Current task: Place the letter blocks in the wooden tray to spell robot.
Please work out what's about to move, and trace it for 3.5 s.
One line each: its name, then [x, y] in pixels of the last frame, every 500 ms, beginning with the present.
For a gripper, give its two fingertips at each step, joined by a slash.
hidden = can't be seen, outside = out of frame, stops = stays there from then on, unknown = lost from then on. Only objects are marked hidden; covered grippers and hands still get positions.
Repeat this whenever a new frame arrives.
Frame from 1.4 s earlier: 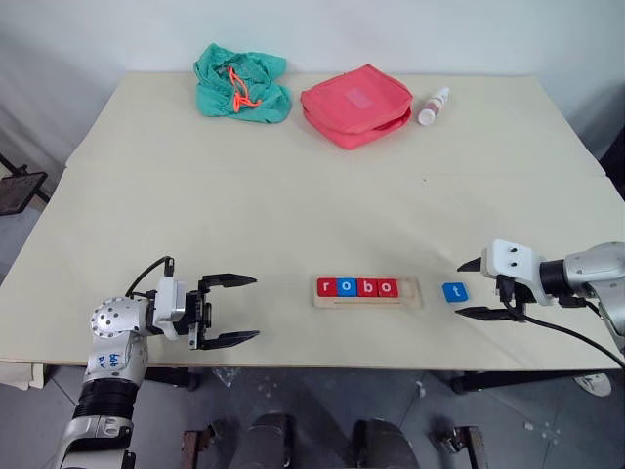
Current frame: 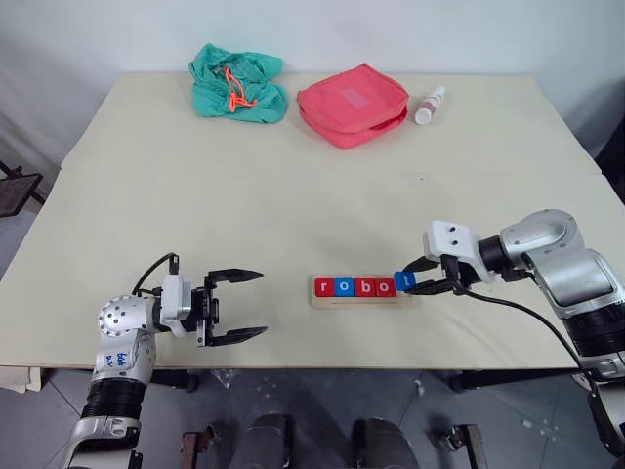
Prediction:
right gripper: [402, 270]/[404, 292] [401, 268]/[403, 295] [400, 264]/[402, 298] [401, 271]/[402, 279] [397, 271]/[398, 274] [394, 273]/[395, 276] [397, 273]/[398, 276] [420, 272]/[420, 281]

